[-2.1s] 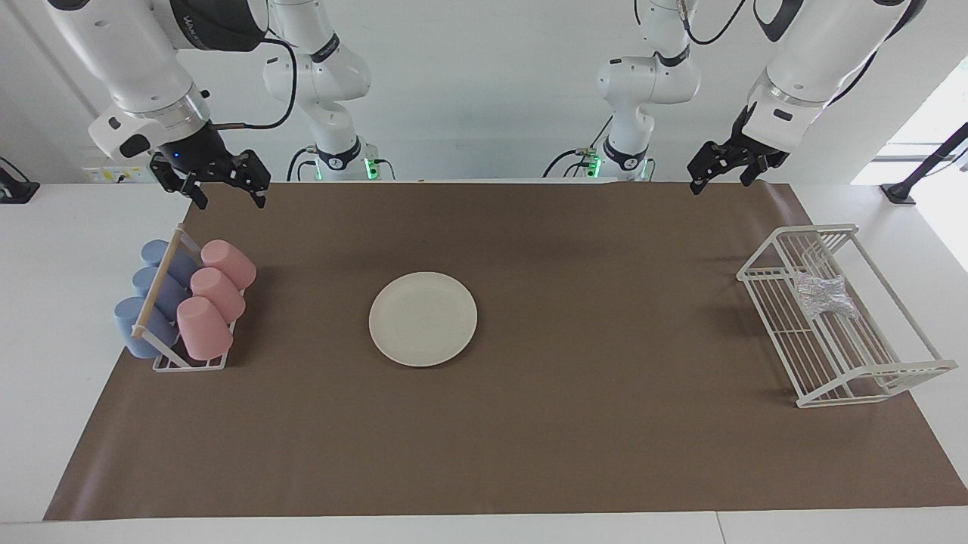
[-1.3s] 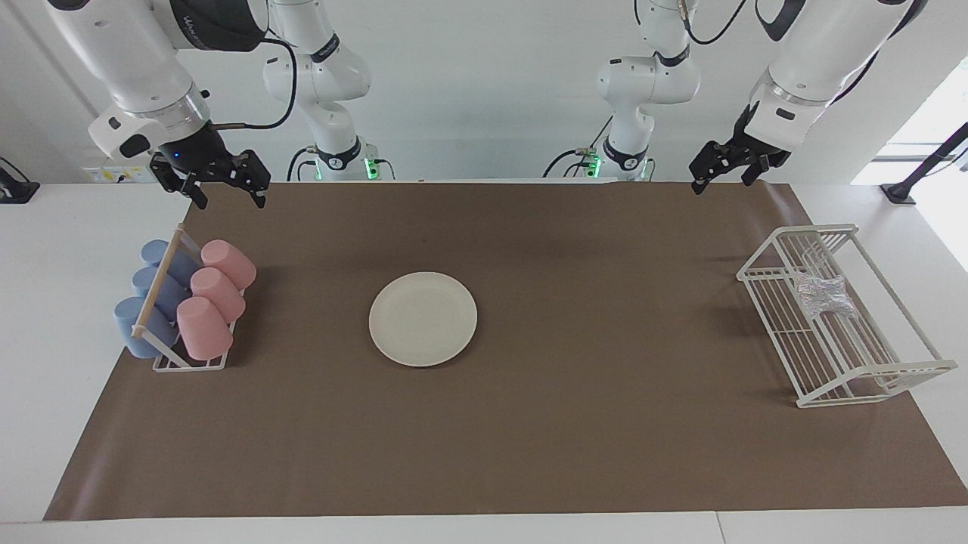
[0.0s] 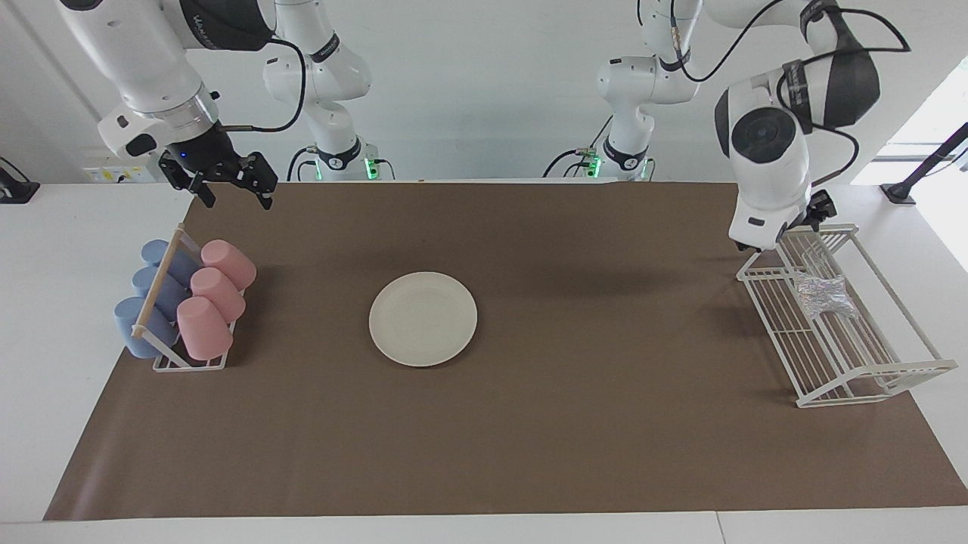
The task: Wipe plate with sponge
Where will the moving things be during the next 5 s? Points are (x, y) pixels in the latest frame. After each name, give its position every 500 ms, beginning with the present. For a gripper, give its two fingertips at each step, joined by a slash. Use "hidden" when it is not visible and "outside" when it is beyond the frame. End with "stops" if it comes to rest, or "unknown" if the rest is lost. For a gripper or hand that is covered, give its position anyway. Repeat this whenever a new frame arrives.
silver mesh sponge: (824, 295) (824, 295) (826, 296) (829, 296) (812, 281) (729, 259) (645, 243) (568, 221) (519, 201) (504, 187) (501, 184)
robot's left gripper: (772, 273)/(824, 255) (781, 304)/(829, 286) (799, 301)/(820, 293) (813, 297)/(816, 296) (783, 262)/(786, 260) (699, 253)/(701, 252) (655, 243)/(656, 243) (579, 216)/(579, 217) (525, 189)/(525, 190) (520, 184)/(520, 185) (516, 181)/(516, 181)
robot's right gripper: (213, 204)/(266, 206) (213, 204)/(266, 206) (213, 204)/(266, 206) (213, 204)/(266, 207) (214, 203)/(266, 207) (243, 195)/(285, 214) (309, 173)/(330, 207) (348, 162)/(367, 197) (424, 151)/(429, 188) (484, 147)/(488, 180) (489, 167)/(492, 197)

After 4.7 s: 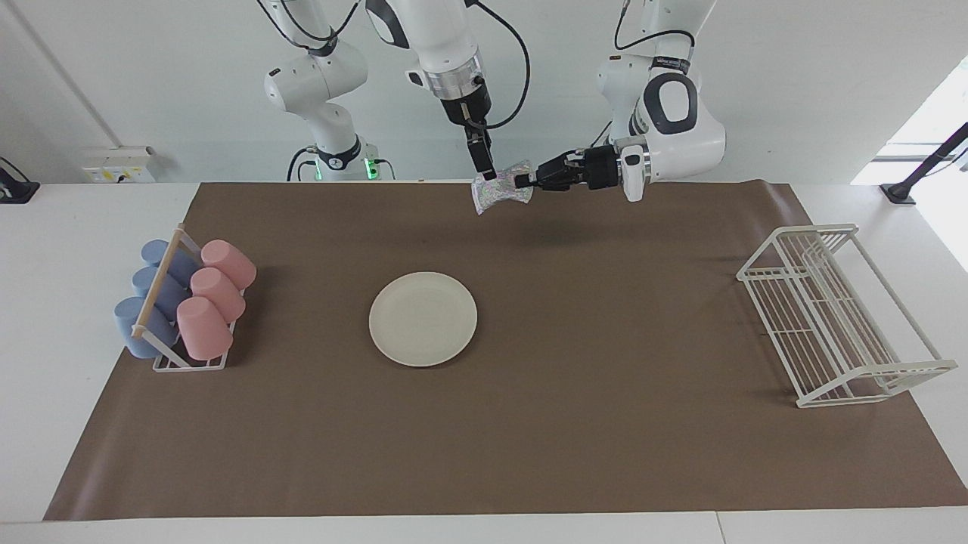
silver mesh sponge: (502, 186) (501, 184) (501, 183) (501, 183) (501, 183) (488, 194) (460, 268) (441, 307) (415, 324) (432, 317) (429, 319)
robot's left gripper: (517, 182)/(517, 183) (516, 180)/(516, 180) (516, 177)/(516, 178) (516, 175)/(516, 176) (516, 174)/(516, 175) (519, 168)/(523, 180) (553, 196)/(570, 207) (569, 204)/(592, 213) stops
robot's right gripper: (487, 148)/(492, 179) (490, 173)/(494, 203) (494, 181)/(497, 198) (494, 181)/(497, 197) (496, 187)/(497, 191) (490, 192)/(491, 196) (446, 276)/(447, 279) (446, 312)/(447, 315) (402, 330)/(404, 333) (433, 317)/(435, 320) (413, 325)/(416, 328)

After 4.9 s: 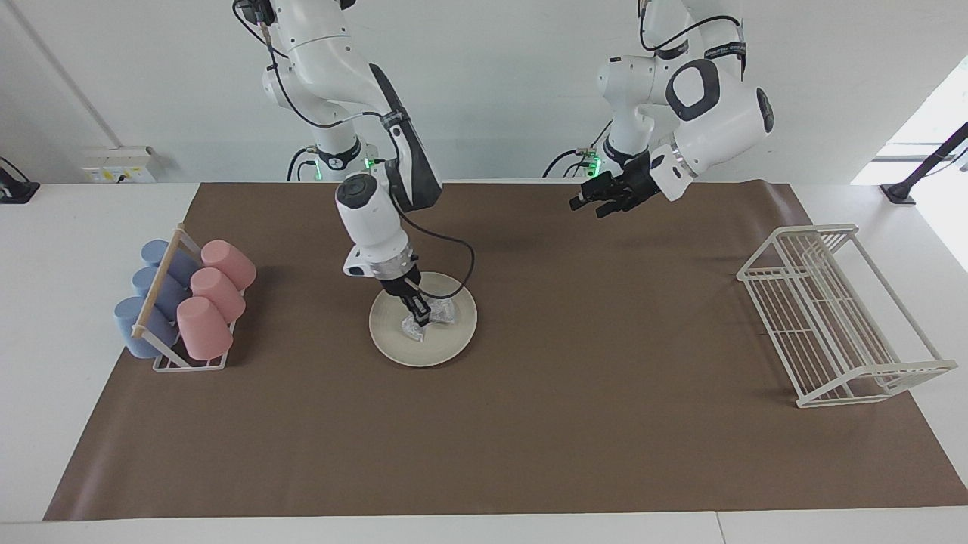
silver mesh sponge: (428, 319) (432, 317) (438, 314) (476, 287) (533, 235) (532, 229) (531, 230) (531, 230) (532, 230) (539, 232) (572, 239)
robot's left gripper: (572, 206)/(596, 214) (573, 207)/(596, 214) (573, 207)/(596, 214) (576, 209)/(599, 216) (576, 217)/(589, 227) (573, 222)/(582, 236) (557, 220)/(565, 234) (545, 223)/(549, 229) (545, 224)/(545, 224) (551, 226)/(552, 227) (587, 234)/(587, 234)
robot's right gripper: (422, 322)/(425, 325) (415, 324)/(417, 327) (436, 315)/(438, 317) (475, 289)/(476, 292) (527, 237)/(528, 240) (523, 236)/(524, 239) (523, 236)/(524, 239) (522, 237)/(524, 240) (517, 232)/(522, 242) (416, 241)/(450, 263) (315, 244)/(363, 245)

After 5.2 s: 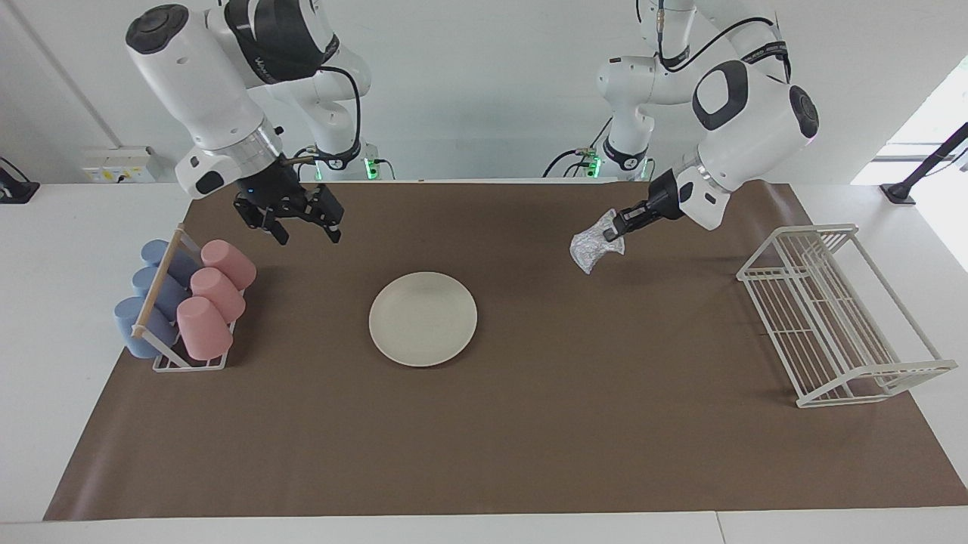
silver mesh sponge: (597, 242) (669, 239) (762, 236) (807, 251) (825, 285) stops
robot's left gripper: (607, 237)/(608, 237) (678, 226)/(681, 225) (768, 225)/(771, 223) (814, 264)/(816, 263) (812, 286)/(814, 285) (804, 291)/(813, 285) (779, 300)/(820, 273) (763, 286)/(806, 255) (747, 242)/(792, 217) (721, 188)/(766, 176) (707, 191)/(752, 182)
robot's right gripper: (287, 242)/(336, 241) (205, 224)/(260, 221) (201, 234)/(256, 231) stops

